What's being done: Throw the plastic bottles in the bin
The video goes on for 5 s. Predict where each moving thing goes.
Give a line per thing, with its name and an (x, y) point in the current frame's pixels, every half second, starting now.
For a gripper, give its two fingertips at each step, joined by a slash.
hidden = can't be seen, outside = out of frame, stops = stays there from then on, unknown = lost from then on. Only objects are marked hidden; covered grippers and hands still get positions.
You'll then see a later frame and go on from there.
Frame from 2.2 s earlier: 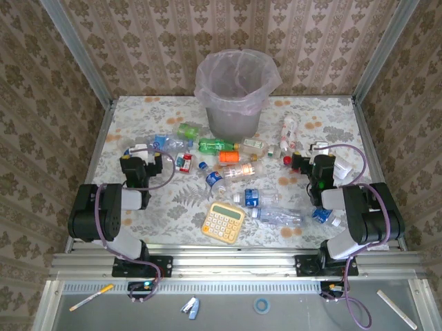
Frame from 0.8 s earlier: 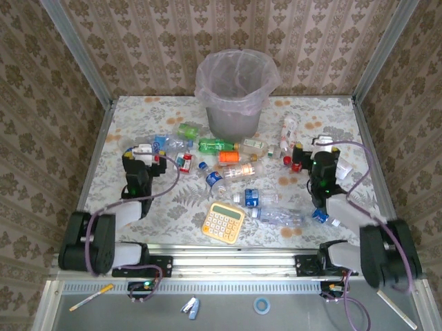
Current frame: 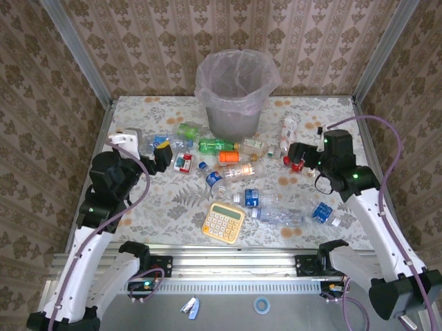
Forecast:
white bottle with red cap: (288, 139) (288, 139) (288, 139) (288, 139) (288, 139) (290, 135) (294, 123) (303, 102) (315, 83) (341, 80) (337, 75)
robot's left gripper: (139, 139)/(166, 142) (153, 153)/(179, 161) (149, 158)/(175, 167) (150, 160)/(175, 171) (149, 160)/(174, 171) (146, 160)/(172, 173) (146, 160)/(172, 172) (144, 160)/(170, 172) (143, 158)/(170, 170) (143, 158)/(169, 170) (139, 161)/(166, 174)
robot's right gripper: (294, 148)/(320, 153) (289, 158)/(315, 161) (279, 138)/(300, 139) (279, 137)/(295, 137) (282, 139)/(291, 139) (286, 134)/(290, 134) (289, 123)/(293, 123) (288, 104)/(292, 105) (304, 94)/(308, 93) (328, 95)/(332, 93) (325, 93)/(328, 91)

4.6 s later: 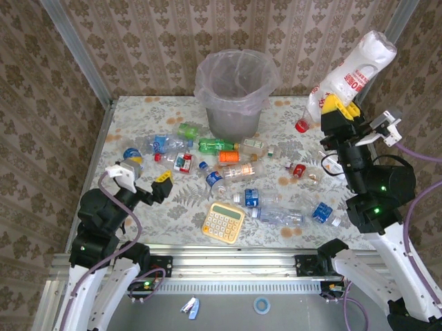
white bottle with red cap: (347, 79) (334, 73) (309, 62) (260, 54) hidden hidden hidden hidden hidden hidden hidden
robot's right gripper: (331, 96)/(335, 94) (320, 91)/(324, 90) (299, 72)/(302, 72) (254, 35)/(258, 35) (243, 60)/(262, 63) (272, 81)/(296, 85) (285, 148)/(311, 146) (294, 174)/(319, 170) (298, 178)/(323, 175) (297, 181)/(318, 177) (296, 181)/(315, 177)

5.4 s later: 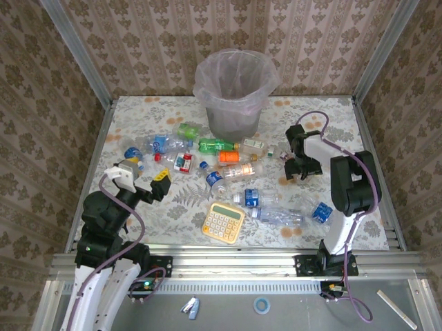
clear bottle with red label and purple cap: (299, 166) (296, 153) (299, 138) (300, 127) (304, 114) (293, 97) (279, 79) (262, 63) (237, 36) (232, 57) (233, 93)
robot's right gripper: (294, 177)/(313, 174) (290, 165)/(310, 163) (293, 149)/(314, 149) (287, 136)/(307, 131) (286, 119)/(303, 109) (272, 97)/(289, 83) (259, 83)/(280, 63) (249, 69)/(271, 48) (223, 38)/(243, 28) (234, 71)/(258, 67) (251, 88)/(276, 81)

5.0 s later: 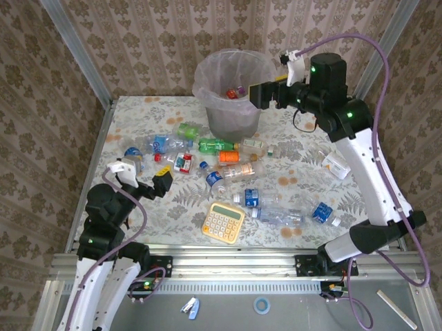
clear bottle with blue label and white cap: (131, 153) (131, 153) (131, 153) (131, 153) (131, 153) (131, 153) (129, 154) (131, 151) (133, 148) (142, 133) (157, 111)
robot's left gripper: (142, 157)/(168, 165) (141, 157)/(167, 165) (139, 151)/(166, 148) (113, 157)/(136, 146) (113, 153)/(132, 143) (118, 157)/(136, 147) (123, 159)/(136, 151) (126, 156)/(137, 151) (130, 154)/(140, 149) (135, 132)/(146, 128) (149, 110)/(161, 108)
robot's right gripper: (251, 88)/(276, 80) (258, 118)/(282, 113) (256, 138)/(279, 131) (261, 165)/(280, 149) (256, 175)/(273, 157) (251, 180)/(267, 161) (250, 185)/(267, 167) (254, 187)/(272, 168) (255, 187)/(274, 169) (255, 187)/(274, 169) (258, 189)/(277, 171)

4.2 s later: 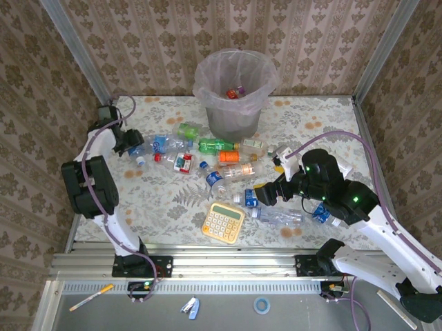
clear bottle with blue label and white cap: (133, 147) (148, 124) (163, 102) (174, 79) (168, 50) (161, 42) (157, 39) (164, 38) (178, 34) (204, 36) (218, 59)
robot's left gripper: (129, 147)/(140, 142) (140, 125)/(151, 122) (160, 101)/(171, 101) (172, 73)/(183, 74) (165, 46)/(176, 48) (159, 32)/(171, 35) (150, 32)/(162, 36) (158, 32)/(172, 37) (172, 27)/(187, 32) (201, 25)/(217, 32) (226, 36)/(252, 45)
robot's right gripper: (255, 186)/(274, 169) (256, 189)/(275, 171) (258, 189)/(277, 171) (258, 189)/(277, 171) (257, 189)/(276, 171) (261, 186)/(282, 168) (269, 182)/(291, 164) (268, 182)/(290, 163) (269, 182)/(291, 163) (269, 182)/(291, 163) (271, 184)/(294, 165)

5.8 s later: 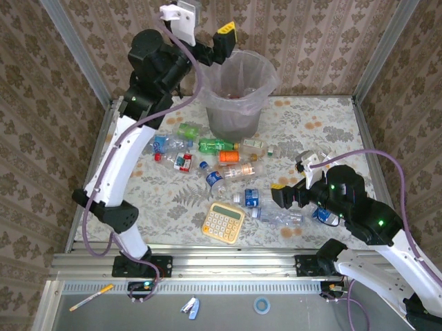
robot's left gripper: (197, 10)/(231, 24) (188, 22)/(223, 41) (174, 48)/(208, 72) (178, 87)/(207, 112) (185, 112)/(210, 134) (184, 122)/(208, 145) (180, 138)/(202, 162) (178, 140)/(200, 162) stops
robot's right gripper: (272, 184)/(295, 168) (272, 184)/(296, 169) (270, 181)/(295, 168) (265, 173)/(291, 163) (267, 174)/(293, 166) (266, 186)/(291, 182) (254, 175)/(277, 177) (249, 171)/(270, 177) (245, 166)/(265, 175) stops

